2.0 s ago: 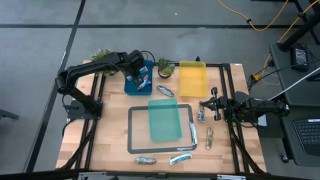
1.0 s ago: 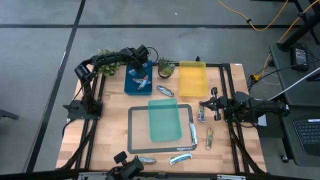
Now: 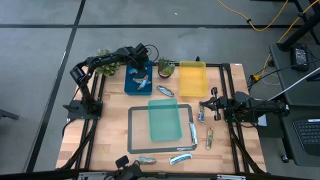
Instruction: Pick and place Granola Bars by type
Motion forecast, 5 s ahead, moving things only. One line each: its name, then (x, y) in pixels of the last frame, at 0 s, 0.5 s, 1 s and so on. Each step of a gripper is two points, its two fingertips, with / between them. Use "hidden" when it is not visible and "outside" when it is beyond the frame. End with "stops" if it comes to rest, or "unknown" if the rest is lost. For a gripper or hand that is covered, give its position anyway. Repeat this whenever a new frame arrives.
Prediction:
robot's left gripper: (141, 67)/(143, 70) (147, 70)/(148, 73) (143, 81)/(142, 84) (142, 88)/(141, 91) (143, 97)/(143, 100) (133, 133)/(132, 135) (129, 154)/(128, 156) (135, 159)/(131, 168) (141, 155)/(138, 164) (142, 156)/(139, 165) (141, 157)/(140, 161)
robot's right gripper: (201, 104)/(201, 104) (201, 104)/(201, 104) (200, 102)/(200, 102) (204, 97)/(204, 97) (203, 99)/(202, 98) (201, 100)/(201, 100) stops

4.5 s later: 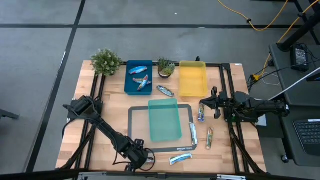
light blue granola bar with red end: (146, 161) (145, 159) (142, 152) (142, 117) (140, 79) (134, 60) (131, 40) (133, 46) (135, 60) (137, 69) (136, 74)
robot's left gripper: (142, 156)/(139, 165) (141, 157)/(140, 161) (137, 153)/(136, 154) (140, 123)/(140, 124) (139, 86)/(139, 87) (130, 67)/(131, 67) (129, 46)/(129, 47) (131, 46)/(131, 47) (134, 69)/(134, 69) (134, 77)/(135, 78) (133, 84)/(133, 84)

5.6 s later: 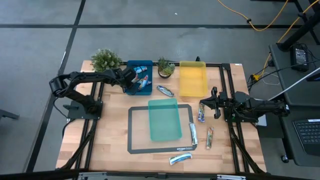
robot's left gripper: (132, 85)/(132, 85) (132, 85)/(132, 86) (132, 85)/(134, 87) (140, 84)/(141, 86) (122, 102)/(122, 102) (120, 103)/(120, 103) (126, 101)/(126, 101) (127, 101)/(127, 101) (126, 98)/(126, 98) (127, 103)/(127, 103) (127, 103)/(127, 103)

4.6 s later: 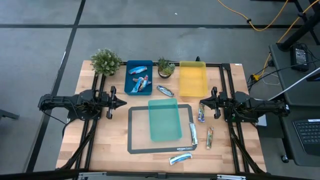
robot's right gripper: (200, 101)/(200, 101) (200, 101)/(200, 101) (201, 101)/(200, 100) (204, 98)/(204, 96) (207, 90)/(210, 84) (207, 95)/(211, 93) (202, 108)/(207, 106) (200, 111)/(209, 109) (198, 113)/(206, 111) (200, 113)/(206, 111) (199, 112)/(201, 112)

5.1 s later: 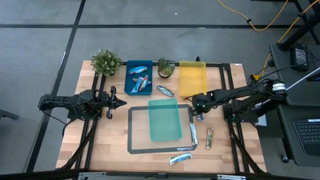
purple and silver granola bar: (199, 111) (196, 100) (197, 92) (206, 69) (198, 69) (194, 72) (191, 75) stops
robot's right gripper: (197, 113)/(199, 112) (193, 101)/(195, 100) (195, 94)/(197, 93) (205, 71)/(206, 70) (197, 71)/(198, 70) (192, 74)/(193, 73) (191, 78)/(192, 77) (189, 78)/(191, 77) (189, 78)/(193, 74) (188, 77)/(191, 72) (182, 82)/(184, 76)

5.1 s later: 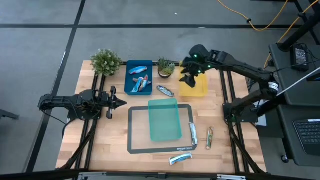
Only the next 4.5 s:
robot's right gripper: (180, 81)/(181, 74) (170, 84)/(172, 77) (164, 90)/(167, 84) (164, 90)/(167, 84) (165, 94)/(168, 88) (167, 92)/(169, 89) (167, 82)/(167, 82) (164, 90)/(166, 84) (164, 94)/(167, 88) (166, 91)/(167, 89)

